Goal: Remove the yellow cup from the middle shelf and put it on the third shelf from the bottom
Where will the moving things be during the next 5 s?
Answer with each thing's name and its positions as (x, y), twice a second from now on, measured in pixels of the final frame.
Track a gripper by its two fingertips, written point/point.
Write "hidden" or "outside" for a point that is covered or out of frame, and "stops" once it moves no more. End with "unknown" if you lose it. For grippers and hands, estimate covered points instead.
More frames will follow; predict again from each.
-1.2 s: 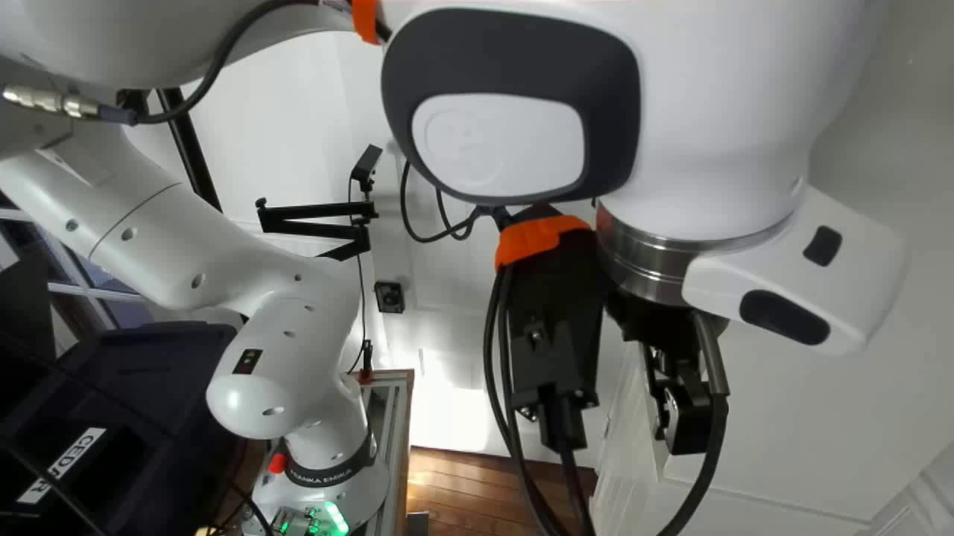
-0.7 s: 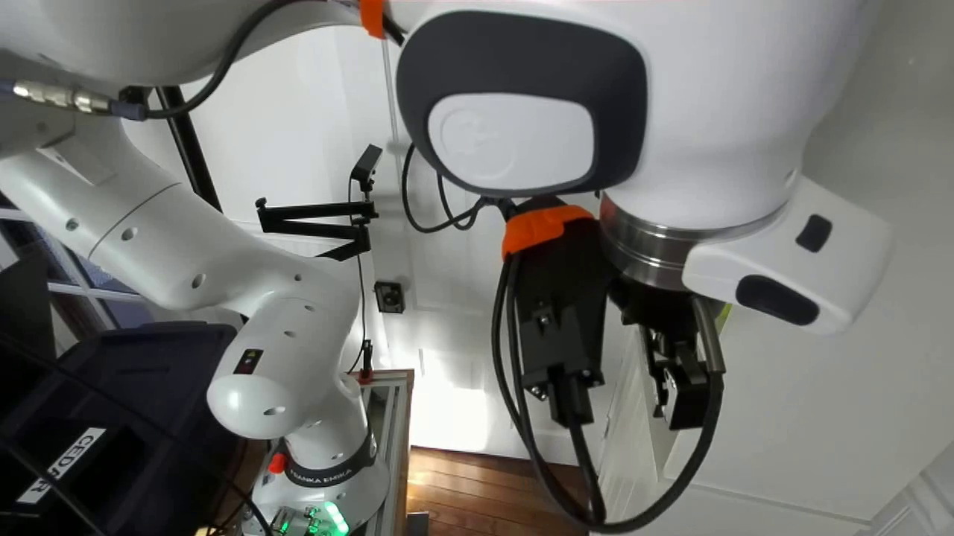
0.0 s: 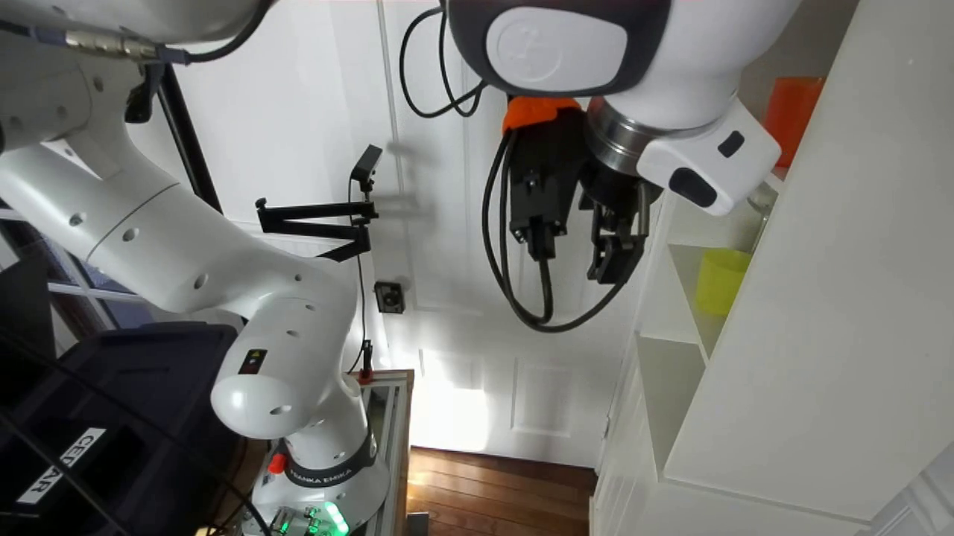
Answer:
yellow cup: (721, 283) (721, 283) (721, 283) (721, 283) (721, 283) (721, 283) (721, 283) (721, 283) (720, 280) (702, 270) (661, 249)
gripper: (597, 279)/(588, 215) (612, 275)/(608, 221) (634, 272)/(641, 222) (666, 285)/(688, 237) (676, 289)/(704, 244) (677, 299)/(710, 257) (681, 300)/(717, 258) (679, 299)/(716, 259) (685, 297)/(709, 271) (690, 288)/(693, 284) (650, 271)/(651, 268)

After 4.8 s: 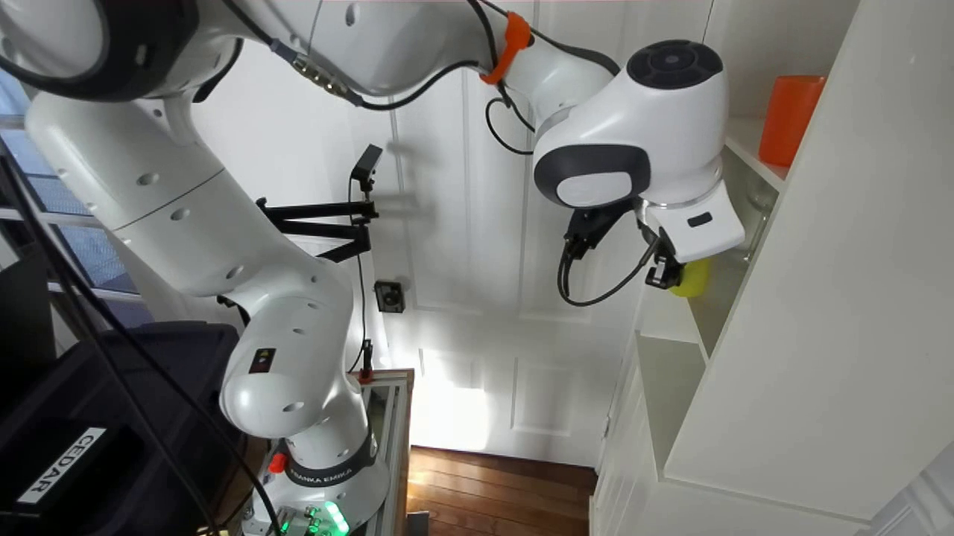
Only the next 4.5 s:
yellow cup: (690, 264) (620, 227) (598, 195) (630, 154) (662, 113) (708, 101) (745, 96) (749, 98) (756, 100) (763, 102)
gripper: (673, 283)/(674, 281) (612, 244)/(612, 242) (594, 211)/(594, 209) (609, 178)/(609, 176) (655, 130)/(655, 128) (724, 108)/(725, 106) (741, 115)/(741, 112) (744, 127)/(752, 98) (748, 127)/(761, 77) (757, 126)/(770, 77)

